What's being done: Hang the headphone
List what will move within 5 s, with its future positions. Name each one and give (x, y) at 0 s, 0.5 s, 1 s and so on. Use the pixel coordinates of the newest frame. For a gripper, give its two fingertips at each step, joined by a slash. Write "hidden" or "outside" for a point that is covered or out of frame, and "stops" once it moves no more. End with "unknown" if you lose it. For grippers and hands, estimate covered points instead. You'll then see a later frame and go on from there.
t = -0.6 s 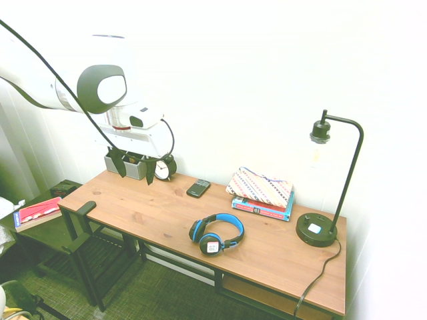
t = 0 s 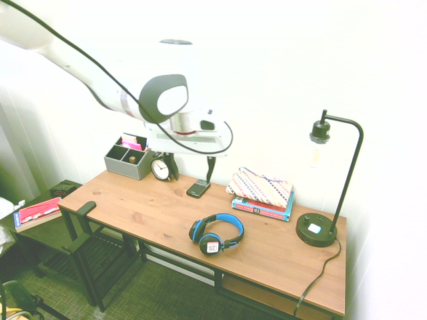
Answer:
blue and black headphones: (216, 234) (216, 234) (216, 234) (216, 234) (215, 233) (213, 223) (188, 191) (118, 172) (54, 198) (33, 221) (42, 243)
gripper: (203, 181)/(175, 178) (246, 213)/(218, 211) (253, 223)/(227, 221) (251, 230)/(228, 227) (247, 234)/(234, 232) (241, 233)/(240, 233) (230, 187)/(229, 187) (141, 169)/(140, 169) (62, 185)/(62, 185) (71, 212)/(71, 212) (74, 224)/(73, 224)

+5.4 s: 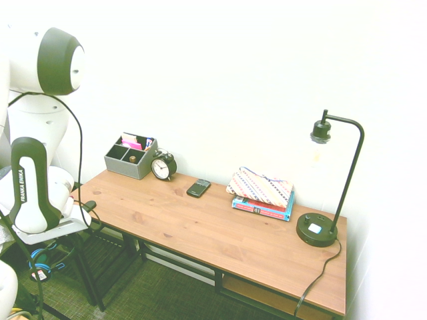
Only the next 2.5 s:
blue and black headphones: (49, 260) (60, 257) (70, 254) (84, 256) (82, 259) (81, 261)
gripper: (78, 247)/(78, 247) (85, 247)/(84, 247) (85, 247)/(85, 247) (82, 234)/(75, 236) (87, 206)/(72, 207) (137, 155)/(116, 150)

